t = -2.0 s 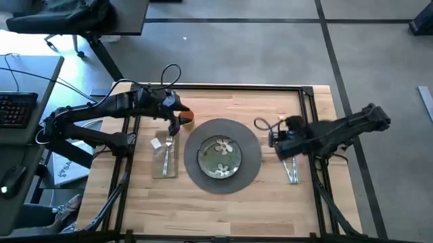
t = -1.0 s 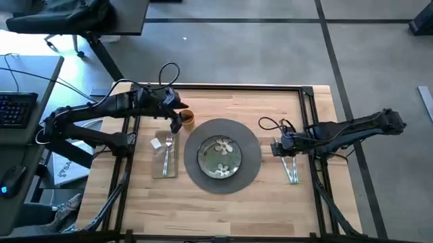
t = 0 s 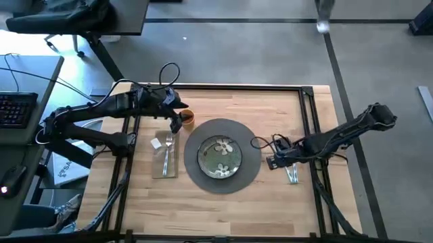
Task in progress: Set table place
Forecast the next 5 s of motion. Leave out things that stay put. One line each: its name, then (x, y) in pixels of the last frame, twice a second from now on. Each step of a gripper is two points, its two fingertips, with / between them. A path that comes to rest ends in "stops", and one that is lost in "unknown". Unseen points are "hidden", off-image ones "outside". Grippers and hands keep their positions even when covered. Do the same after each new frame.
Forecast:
right gripper: (281, 159)/(280, 148) (282, 149)/(283, 137) (284, 151)/(283, 138) (284, 155)/(283, 144) (285, 160)/(283, 149) (286, 160)/(283, 149) (286, 159)/(283, 148) (286, 160)/(283, 150) (286, 162)/(284, 153) stops

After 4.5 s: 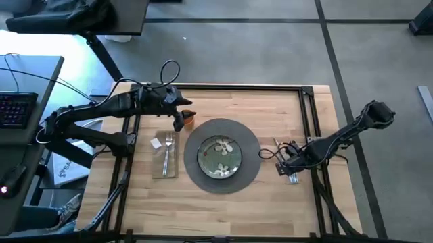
silver table knife: (283, 161) (283, 161) (283, 161) (283, 161) (283, 161) (283, 161) (283, 161) (281, 161) (281, 161) (278, 160) (275, 159)
right gripper: (287, 165)/(284, 157) (285, 163)/(283, 155) (284, 162)/(283, 154) (285, 158)/(283, 149) (286, 162)/(283, 154) (286, 164)/(284, 157) (286, 166)/(285, 159) (281, 168)/(286, 164) (279, 161)/(283, 159) (276, 160)/(280, 158) (273, 158)/(277, 157)

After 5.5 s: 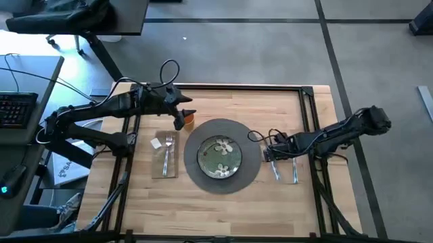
right gripper: (270, 157)/(273, 155) (271, 162)/(275, 159) (273, 168)/(278, 165) (273, 172)/(277, 169) (268, 170)/(272, 168) (270, 160)/(274, 157) (272, 146)/(274, 143) (274, 143)/(276, 140) (275, 142)/(278, 139) (275, 144)/(277, 141) (272, 143)/(275, 141)

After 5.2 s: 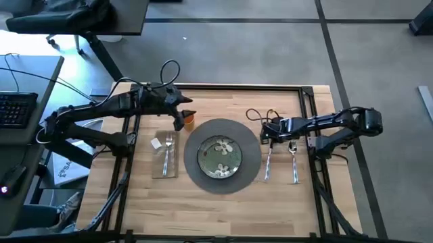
right gripper: (271, 143)/(273, 140) (269, 143)/(272, 140) (273, 134)/(275, 129) (280, 136)/(283, 129) (294, 157)/(298, 147) (291, 163)/(298, 155) (288, 165)/(296, 159) (289, 166)/(297, 160) stops

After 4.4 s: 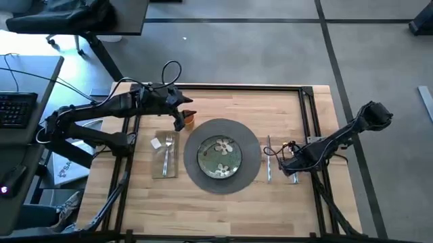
silver spoon: (294, 161) (293, 161) (293, 161) (290, 158) (286, 152) (282, 149) (280, 153) (279, 156) stops
right gripper: (292, 165)/(296, 163) (291, 165)/(296, 163) (291, 165)/(295, 163) (288, 162)/(292, 159) (284, 156)/(288, 154) (280, 153)/(284, 151) (278, 156)/(282, 154) (277, 160)/(281, 158) stops

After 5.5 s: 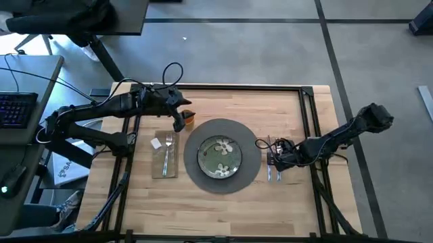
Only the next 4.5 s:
left gripper: (196, 113)/(192, 103) (196, 115)/(192, 104) (193, 115)/(190, 104) (186, 118)/(183, 106) (180, 119)/(178, 107) (179, 119)/(177, 108) (178, 120)/(176, 110) (178, 129)/(175, 120) (176, 146)/(173, 136) (173, 151)/(171, 142)
right gripper: (275, 163)/(282, 159) (277, 157)/(285, 149) (283, 113)/(290, 103) (264, 91)/(272, 82) (256, 89)/(265, 82) (263, 83)/(273, 77) (270, 77)/(281, 73) (276, 75)/(287, 71) (281, 74)/(292, 70) (281, 73)/(293, 69)

